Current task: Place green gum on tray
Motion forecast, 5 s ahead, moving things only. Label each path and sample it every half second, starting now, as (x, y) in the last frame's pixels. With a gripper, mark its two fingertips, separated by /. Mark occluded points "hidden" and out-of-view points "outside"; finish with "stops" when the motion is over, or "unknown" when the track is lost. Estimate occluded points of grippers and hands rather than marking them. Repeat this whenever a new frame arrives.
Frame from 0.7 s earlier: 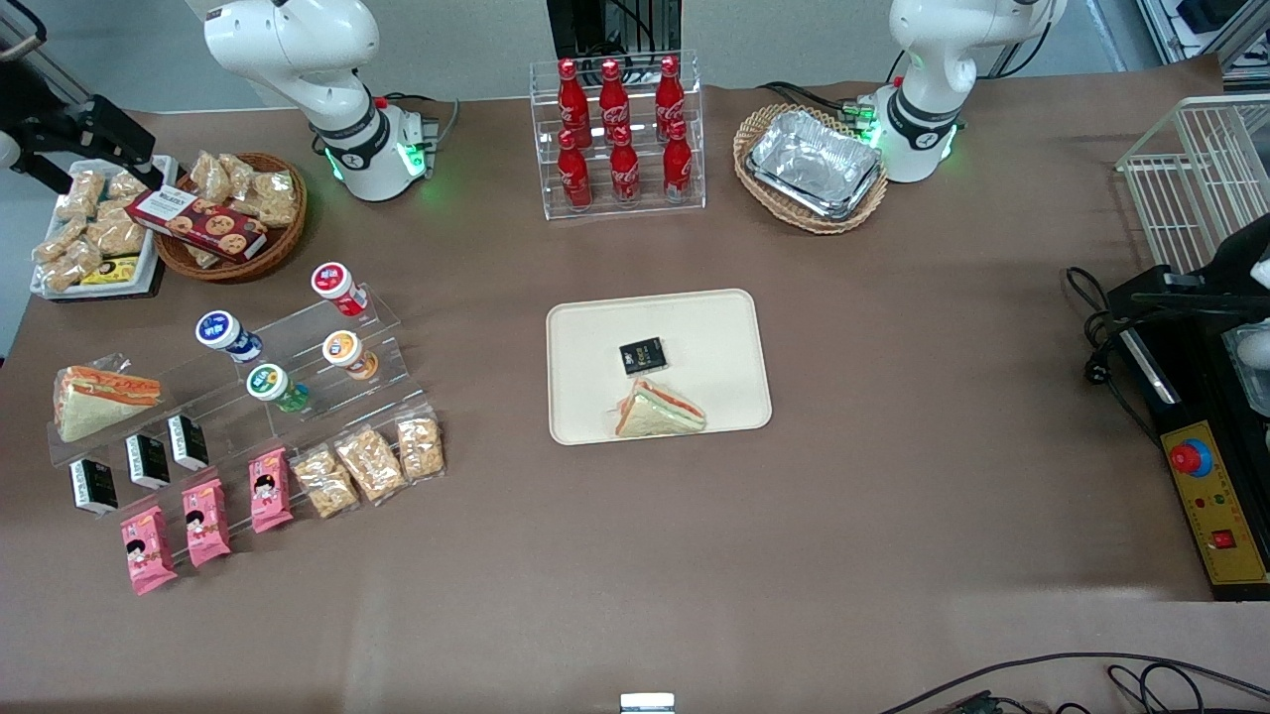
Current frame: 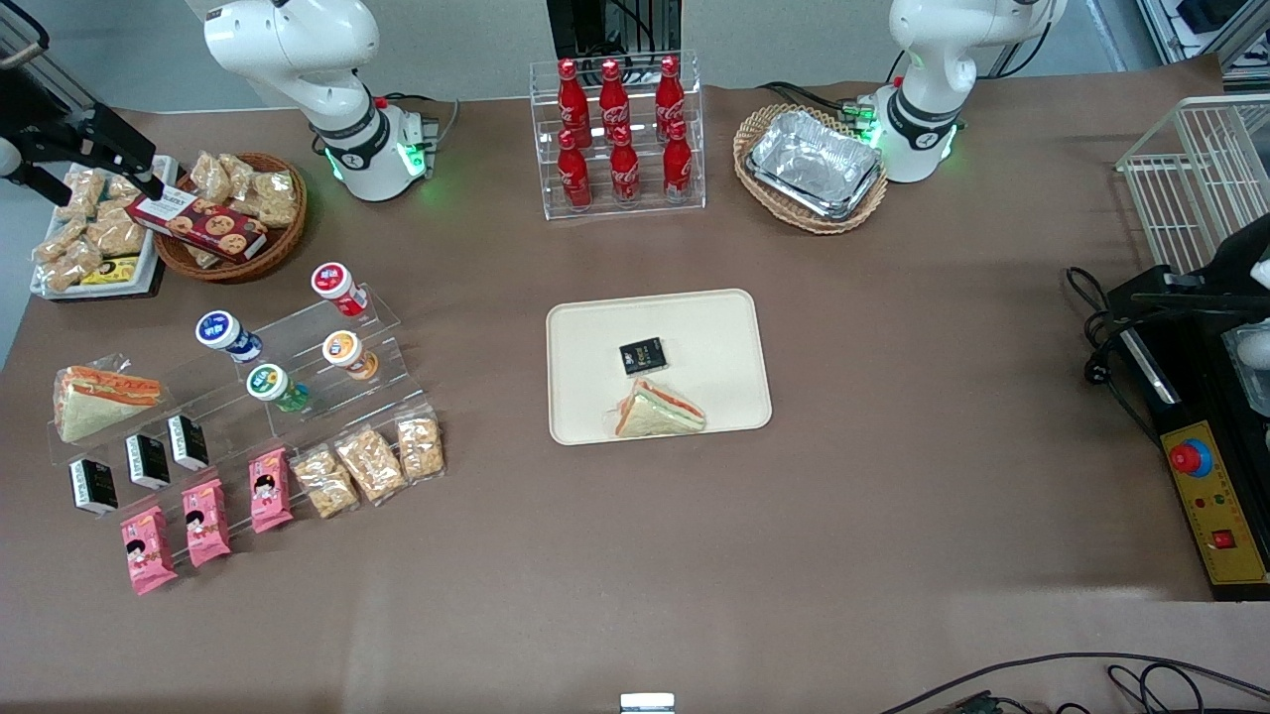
green gum bottle: (278, 389) (278, 389) (278, 389) (278, 389) (278, 389) (278, 389) (278, 389) (270, 395) (207, 359) (291, 305) (431, 266)
gripper: (79, 201)/(161, 195) (39, 269)/(124, 254) (45, 339)/(128, 325) (111, 393)/(184, 374) (203, 420)/(264, 405) (240, 401)/(295, 386) (247, 395)/(296, 382) (255, 400)/(289, 390) (187, 374)/(227, 361) (199, 297)/(245, 286) (445, 269)/(488, 267)

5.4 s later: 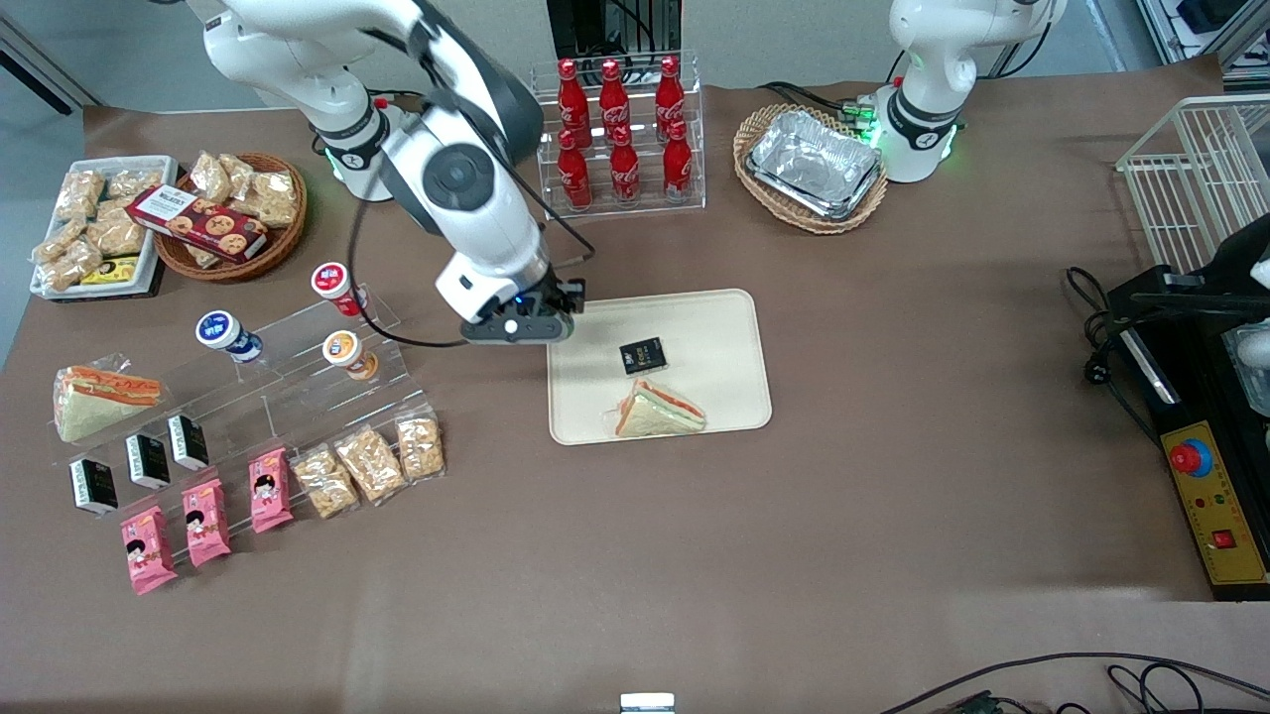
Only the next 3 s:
gripper: (532, 317)/(568, 316) (566, 336)/(598, 336) (575, 344)/(607, 344) (562, 344)/(613, 344) (486, 307)/(547, 309) (293, 329)/(365, 329) (99, 337)/(181, 335)

